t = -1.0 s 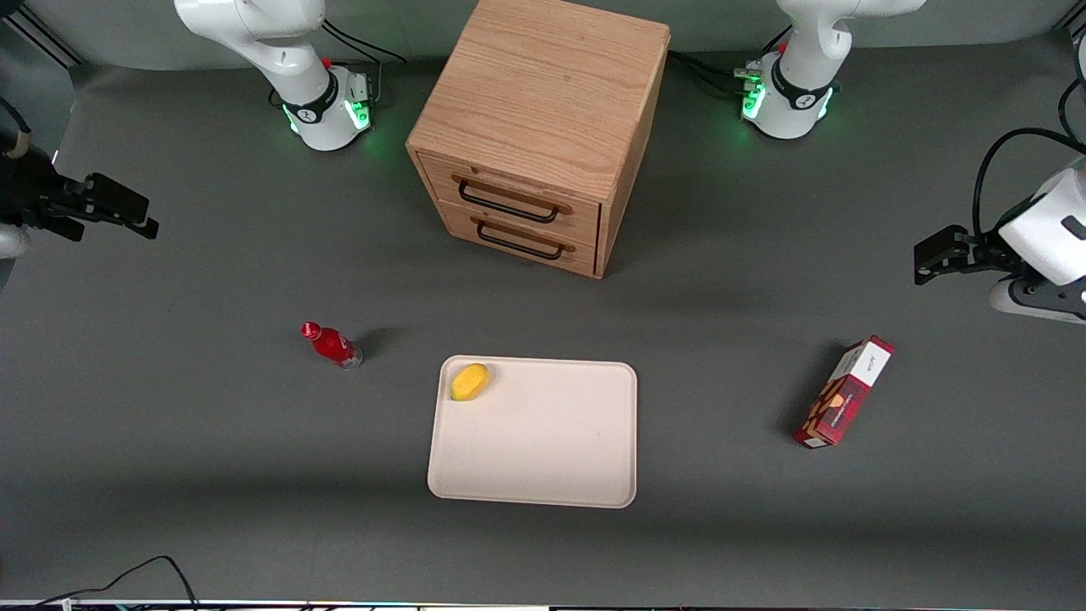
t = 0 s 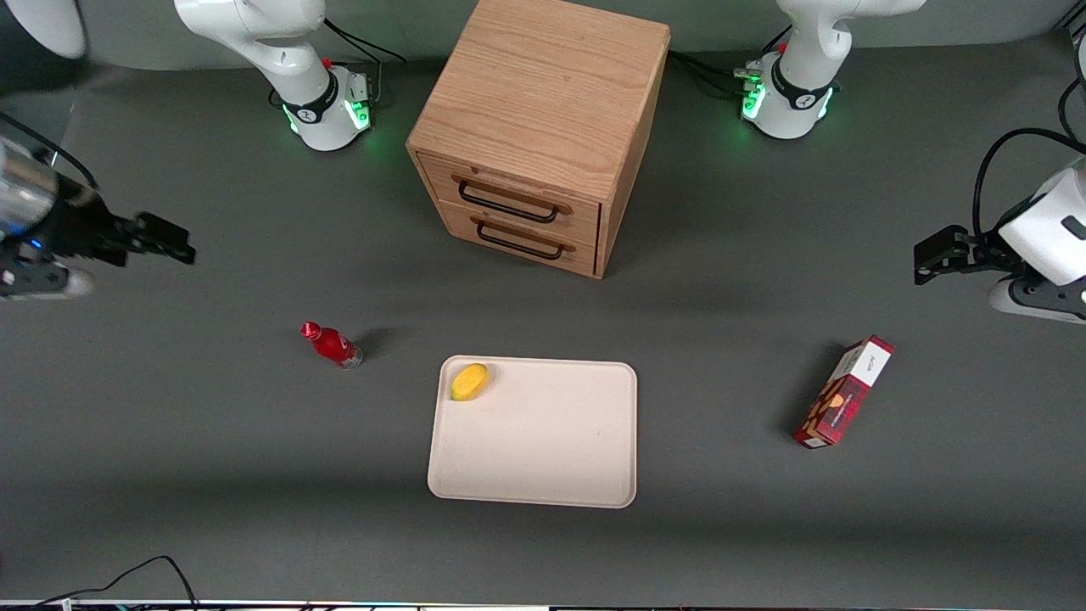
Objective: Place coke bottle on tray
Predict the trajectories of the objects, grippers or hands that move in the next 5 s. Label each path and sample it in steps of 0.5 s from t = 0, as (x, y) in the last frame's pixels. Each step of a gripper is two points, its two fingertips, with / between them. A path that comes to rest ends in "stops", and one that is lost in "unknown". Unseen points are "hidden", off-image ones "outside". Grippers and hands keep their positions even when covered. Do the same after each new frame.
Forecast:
red coke bottle: (333, 345) (333, 345) (333, 345) (333, 345) (333, 345) (333, 345) (333, 345) (327, 341) (299, 326) (263, 309) (291, 327)
gripper: (133, 264)/(196, 262) (220, 315)/(275, 310) (267, 329)/(319, 322) (288, 339)/(336, 331) (294, 337)/(338, 329) (293, 337)/(331, 330) (299, 337)/(326, 332) (304, 335)/(320, 332) (261, 312)/(280, 309) (190, 268)/(213, 265) (240, 314)/(261, 310)

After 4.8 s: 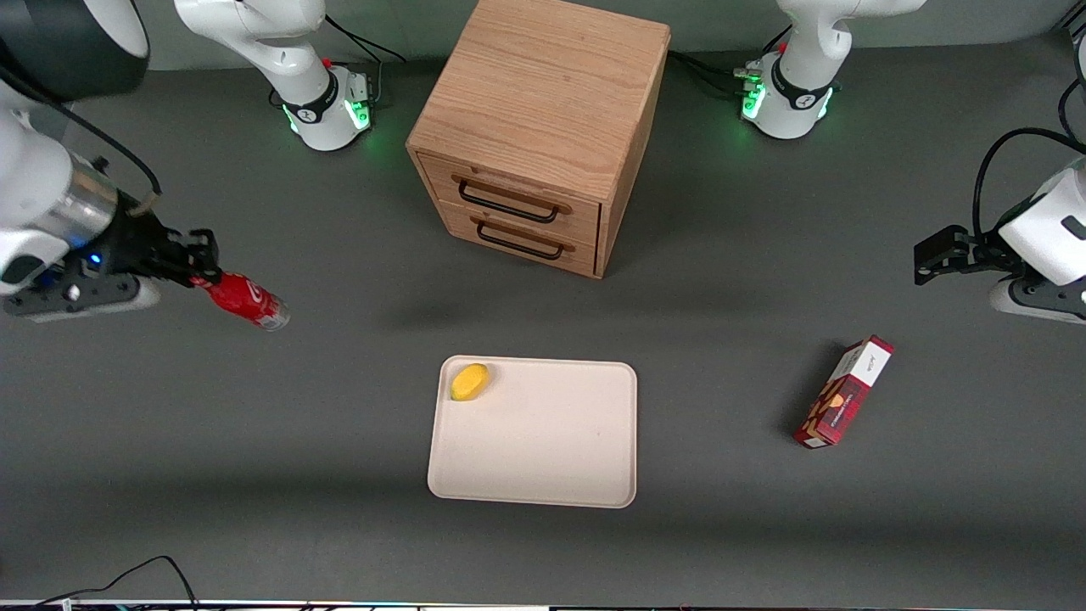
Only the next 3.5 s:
red coke bottle: (243, 299) (353, 365) (430, 418) (444, 436) (451, 436) stops
gripper: (195, 280)/(217, 277) (330, 361)/(350, 357) (403, 411)/(421, 407) (414, 429)/(432, 425) (425, 429)/(442, 425) (404, 435)/(454, 423) (337, 410)/(392, 401) (218, 316)/(278, 315)

